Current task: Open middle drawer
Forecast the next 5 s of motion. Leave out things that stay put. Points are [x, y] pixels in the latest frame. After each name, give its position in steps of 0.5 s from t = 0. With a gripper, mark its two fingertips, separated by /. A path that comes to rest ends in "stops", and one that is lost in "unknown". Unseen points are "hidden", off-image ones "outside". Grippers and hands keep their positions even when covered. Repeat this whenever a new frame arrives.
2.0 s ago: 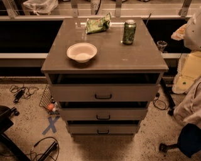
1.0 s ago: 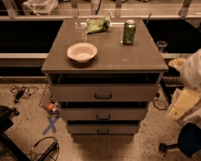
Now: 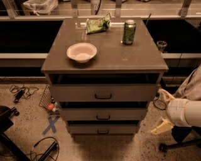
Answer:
robot gripper: [159, 90]/[151, 132] [157, 91]/[149, 133] [150, 100]/[141, 140] [144, 107]/[135, 142] [138, 109]/[128, 140] [132, 106]/[124, 136] [127, 104]/[119, 131] [128, 103]/[120, 128] [127, 105]/[119, 124] [125, 109]/[121, 121] [124, 113]/[122, 119]

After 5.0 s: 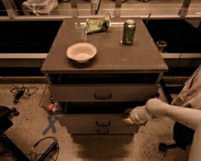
grey middle drawer with black handle: [103, 115] [103, 116] [103, 117] [103, 118] [102, 119] stops
robot gripper: [124, 113]/[122, 119] [124, 113]/[123, 119] [124, 115]/[123, 121] [124, 116]/[123, 123] [124, 119]/[123, 125] [125, 119]/[124, 125] [124, 119]/[123, 125] [125, 118]/[123, 129] [128, 111]/[122, 140] [128, 116]/[121, 142] [127, 120]/[122, 139]

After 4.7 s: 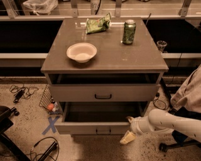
robot gripper: [127, 118]/[121, 142] [127, 121]/[122, 138] [126, 125]/[124, 133] [126, 125]/[124, 133] [126, 125]/[124, 134] [126, 125]/[123, 134] [125, 125]/[123, 134] [126, 124]/[123, 137] [129, 121]/[123, 145] [130, 119]/[123, 151] [132, 121]/[126, 153]

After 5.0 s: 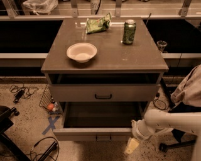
grey middle drawer with black handle: [103, 123] [103, 123] [103, 125] [103, 128] [103, 131] [103, 132] stops
robot gripper: [132, 121]/[126, 153] [129, 125]/[124, 150] [128, 131]/[124, 146] [127, 139]/[126, 145] [126, 145]/[126, 152] [127, 144]/[126, 155] [128, 143]/[127, 159] [130, 139]/[127, 160] [133, 142]/[131, 160] [129, 127]/[128, 146] [127, 122]/[127, 136]

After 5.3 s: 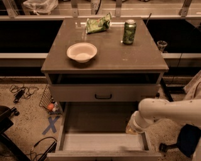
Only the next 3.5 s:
robot gripper: [127, 122]/[127, 132] [129, 134]/[128, 139] [126, 144]/[125, 147] [125, 146]/[124, 150] [124, 149]/[123, 153] [124, 151]/[123, 156] [124, 151]/[123, 156] [124, 142]/[123, 158]

